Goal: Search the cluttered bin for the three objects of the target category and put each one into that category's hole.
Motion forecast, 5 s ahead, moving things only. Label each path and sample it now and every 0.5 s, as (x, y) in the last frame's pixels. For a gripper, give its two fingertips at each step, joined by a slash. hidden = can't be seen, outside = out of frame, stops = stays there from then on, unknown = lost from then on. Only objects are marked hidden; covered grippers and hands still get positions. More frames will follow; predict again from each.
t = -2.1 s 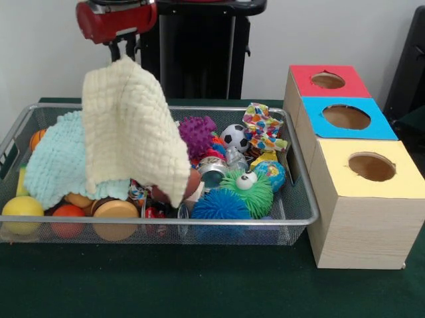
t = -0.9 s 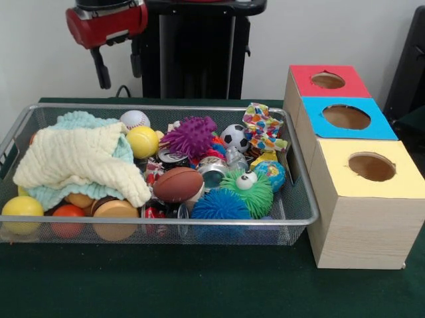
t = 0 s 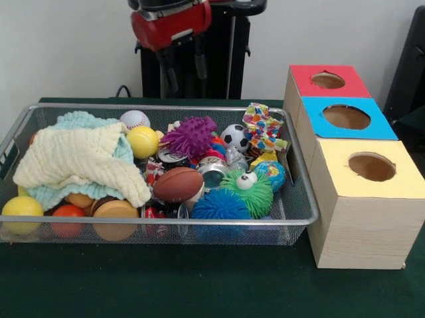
gripper: (197, 80)/(175, 90) (216, 96)/(194, 104) (224, 111)/(202, 118) (237, 113)/(216, 121) (259, 116)/(239, 124) (270, 119)/(250, 127) (266, 118)/(247, 126) (256, 121)/(238, 127) (246, 127)/(228, 132) (234, 134)/(216, 138) (226, 141)/(207, 145)

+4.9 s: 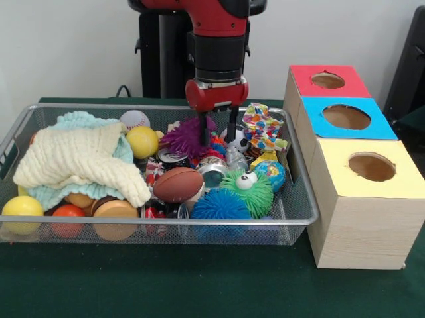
gripper: (227, 141)/(208, 145) (215, 146)/(196, 150) (224, 149)/(204, 154) (232, 146)/(212, 151) (232, 143)/(212, 149) (245, 142)/(226, 148) (261, 137)/(243, 144) (270, 136)/(252, 143) (272, 136)/(254, 143) (271, 136)/(253, 143) (267, 138)/(249, 145)

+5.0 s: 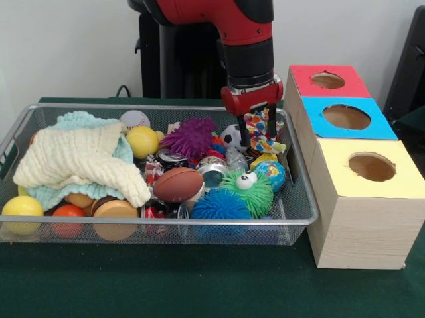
silver toy robot: (237, 164) (237, 164) (237, 164) (237, 164) (237, 164) (237, 164) (238, 163) (235, 142) (237, 119) (259, 107) (286, 102)
gripper: (268, 138)/(250, 145) (264, 139)/(246, 145) (262, 140)/(244, 147) (254, 147)/(235, 153) (245, 156)/(226, 161) (244, 163)/(225, 169) (241, 167)/(230, 170) (239, 154)/(228, 158) (238, 113)/(226, 118) (255, 101)/(243, 108) (283, 97)/(271, 105)

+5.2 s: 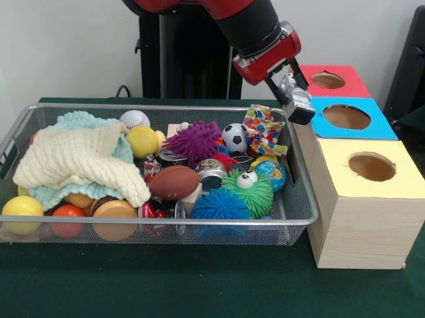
silver toy robot: (296, 100) (298, 103) (298, 104) (299, 105) (296, 113) (291, 127) (288, 135) (278, 188) stops
gripper: (300, 93)/(288, 102) (301, 96)/(290, 104) (300, 97)/(290, 105) (299, 97)/(290, 105) (293, 103)/(284, 111) (291, 119)/(280, 128) (291, 125)/(276, 136) (289, 130)/(276, 138) (265, 126)/(251, 133) (205, 124)/(188, 130) (157, 130)/(138, 135)

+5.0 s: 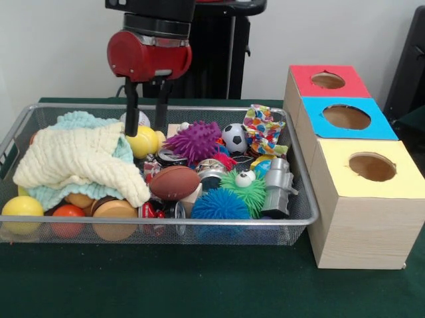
cream knitted cloth: (81, 162) (81, 162) (81, 162) (81, 162) (81, 162) (81, 162) (81, 162) (81, 162) (81, 162) (81, 166) (75, 173)
gripper: (157, 130)/(138, 135) (141, 134)/(124, 138) (149, 125)/(136, 131) (131, 113)/(117, 120) (65, 117)/(43, 123) (32, 122)/(8, 128) (69, 133)/(45, 140) (85, 139)/(62, 147) (85, 139)/(63, 147) (86, 158)/(65, 167) (78, 187)/(56, 194)

